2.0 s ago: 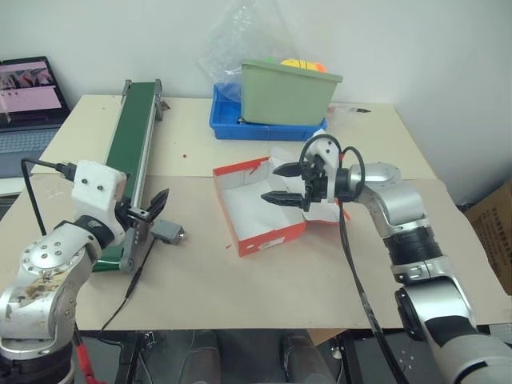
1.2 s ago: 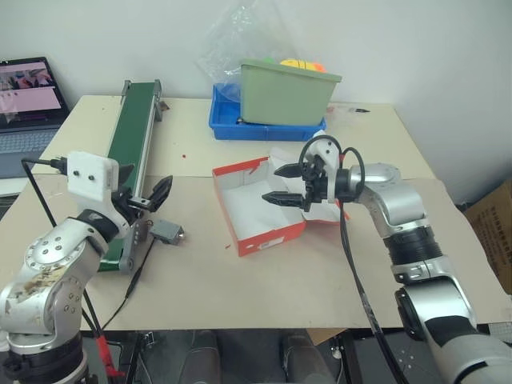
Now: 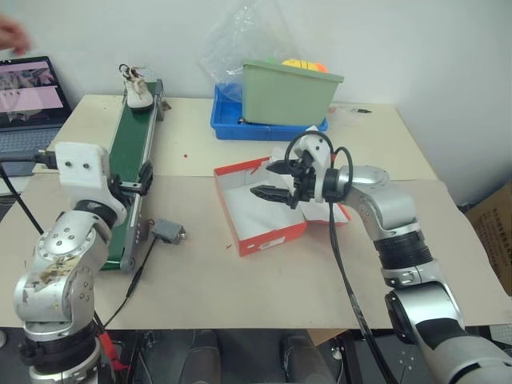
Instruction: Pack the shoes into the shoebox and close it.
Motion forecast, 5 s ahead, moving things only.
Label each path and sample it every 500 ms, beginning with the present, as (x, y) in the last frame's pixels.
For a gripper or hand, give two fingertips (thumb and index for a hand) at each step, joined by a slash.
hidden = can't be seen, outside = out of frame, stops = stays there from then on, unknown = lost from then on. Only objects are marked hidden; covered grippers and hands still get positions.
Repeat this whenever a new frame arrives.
white shoe with brown markings: (138, 91) (135, 110) (127, 134) (126, 146) (126, 155) (136, 113) (198, 81) (217, 97) (235, 98) (231, 98) (252, 126)
left gripper: (106, 156)/(149, 162) (74, 156)/(115, 157) (76, 150)/(114, 150) (89, 150)/(118, 151) (103, 151)/(121, 154) (117, 102)/(129, 103) (176, 79)/(191, 80) (198, 94)/(210, 94) (218, 99)/(230, 99) (217, 97)/(230, 97) (150, 122)/(178, 110)
right gripper: (250, 190)/(266, 167) (226, 197)/(242, 172) (226, 197)/(242, 172) (230, 195)/(247, 171) (235, 194)/(253, 171) (236, 178)/(253, 159) (234, 122)/(242, 120) (231, 123)/(241, 122) (234, 127)/(242, 125) (234, 132)/(242, 130) (263, 148)/(268, 145)

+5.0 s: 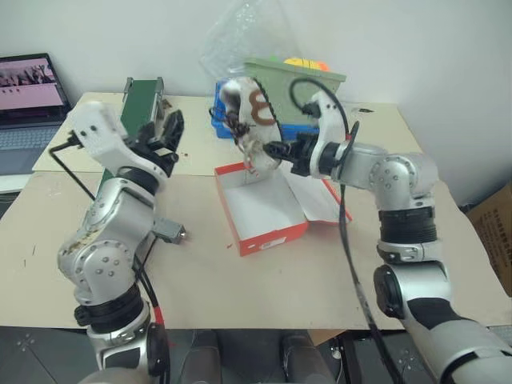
white shoe with brown markings: (252, 126) (262, 178) (272, 194) (279, 204) stops
white shoe with brown markings: hidden hidden hidden hidden hidden hidden (140, 80) (142, 83) (142, 83) (142, 83) (135, 102)
left gripper: (150, 122)/(178, 110) (170, 119)/(200, 111) (181, 120)/(209, 114) (192, 119)/(220, 113) (150, 138)/(184, 136) (88, 150)/(126, 149) (58, 173)/(99, 171) (54, 189)/(97, 188) (64, 183)/(107, 184) (67, 183)/(110, 185) (60, 185)/(103, 186)
right gripper: (263, 148)/(268, 145) (274, 194)/(278, 188) (277, 204)/(281, 193) (274, 204)/(282, 185) (254, 161)/(274, 144) (234, 168)/(250, 150) (228, 177)/(243, 156) stops
human hand: outside outside outside outside outside outside (116, 83)/(128, 69) outside outside (129, 85)/(143, 64) outside

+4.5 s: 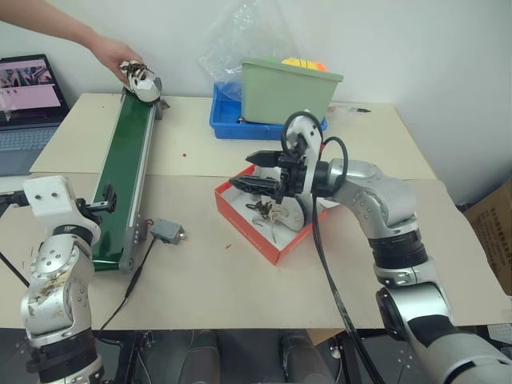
white shoe with brown markings: (142, 83) (135, 102) (128, 121) (120, 144) (112, 171) (114, 190) (205, 126) (254, 133) (257, 122) (258, 129) (256, 158)
left gripper: (67, 183)/(110, 185) (60, 185)/(103, 186) (53, 188)/(95, 187) (58, 190)/(100, 190) (75, 190)/(112, 192) (98, 197)/(114, 198) (184, 138)/(201, 140) (237, 144)/(250, 146) (240, 133)/(253, 135) (231, 134)/(248, 139) (208, 152)/(232, 164)
right gripper: (230, 180)/(246, 158) (229, 180)/(246, 158) (228, 180)/(246, 158) (228, 181)/(246, 159) (231, 184)/(248, 161) (236, 183)/(254, 161) (236, 152)/(257, 143) (270, 78)/(274, 86) (279, 79)/(282, 86) (277, 93)/(280, 96) (263, 124)/(267, 122)

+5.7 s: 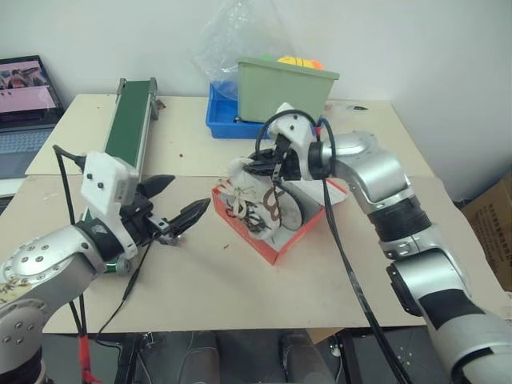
white shoe with brown markings: (254, 198) (259, 200) (264, 208) (265, 213) (265, 215) (268, 211) (267, 216) (265, 225) (266, 231) stops
left gripper: (175, 177)/(210, 199) (175, 183)/(212, 204) (175, 187)/(213, 208) (176, 188)/(215, 208) (181, 189)/(219, 211) (191, 189)/(228, 211) (192, 186)/(229, 209) (191, 183)/(228, 207) (194, 181)/(231, 206) (206, 178)/(238, 206) (210, 176)/(237, 206)
right gripper: (243, 168)/(250, 158) (245, 174)/(250, 162) (253, 183)/(257, 171) (252, 190)/(257, 180) (250, 192)/(255, 181) (253, 183)/(258, 171) (251, 193)/(256, 181) (244, 211)/(248, 195) (244, 207)/(249, 186) (299, 188)/(307, 175) (343, 228)/(347, 226)

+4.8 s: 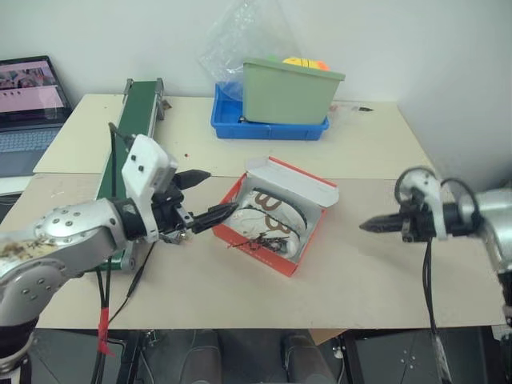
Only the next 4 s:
red shoebox with hinged lid: (272, 217) (272, 217) (269, 214) (270, 209) (263, 219) stops
left gripper: (211, 174)/(238, 205) (209, 178)/(236, 209) (205, 177)/(233, 209) (209, 178)/(237, 209) (215, 167)/(244, 200) (217, 161)/(247, 187) (222, 170)/(252, 186) (209, 162)/(238, 179) (202, 190)/(230, 219)
right gripper: (359, 226)/(363, 224) (319, 230)/(322, 228) (324, 212)/(327, 209) (319, 203)/(322, 198) (302, 190)/(307, 187) (274, 218)/(277, 215) (250, 205)/(255, 201) (270, 190)/(275, 187) (290, 222)/(294, 197)

